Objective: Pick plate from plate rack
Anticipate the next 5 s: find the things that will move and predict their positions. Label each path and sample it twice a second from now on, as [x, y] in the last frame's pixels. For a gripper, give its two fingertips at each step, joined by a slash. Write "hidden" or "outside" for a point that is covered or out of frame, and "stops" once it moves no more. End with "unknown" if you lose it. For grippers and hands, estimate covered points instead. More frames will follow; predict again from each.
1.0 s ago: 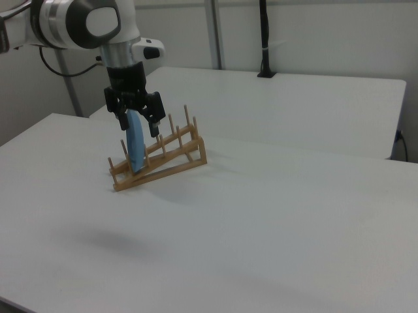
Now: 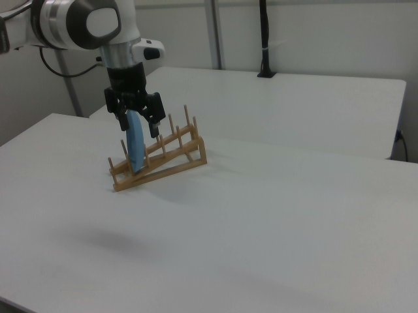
blue plate: [135, 141] [135, 141] [135, 141] [135, 141] [135, 141] [135, 141] [135, 141] [136, 140] [136, 137] [137, 134] [135, 125]
gripper: [155, 136]/[128, 130] [155, 137]/[128, 131] [158, 120]/[130, 116] [140, 91]/[114, 98] [138, 85]/[118, 99] [138, 102]/[122, 114] [142, 107]/[130, 119] [142, 115]/[133, 124] [142, 115]/[138, 120] [140, 116]/[139, 117] [137, 109]/[136, 110]

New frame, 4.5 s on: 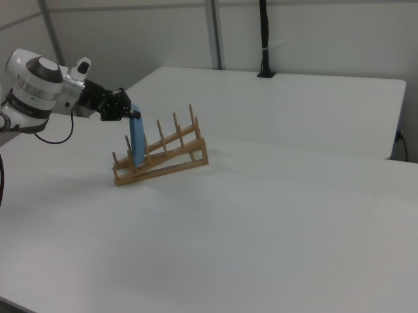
blue plate: [137, 134] [135, 124] [132, 114] [130, 98] [132, 99] [141, 133] [148, 166] [151, 196] [153, 214] [154, 217] [154, 218]
gripper: [140, 116]/[139, 117] [137, 109]/[136, 110] [136, 100]/[135, 101] [131, 73]/[130, 74] [138, 79]/[137, 79] [159, 114]/[157, 113] [178, 164]/[177, 164] [181, 203]/[179, 203] [185, 219]/[183, 219] [193, 226]/[176, 222] [200, 196]/[171, 189]

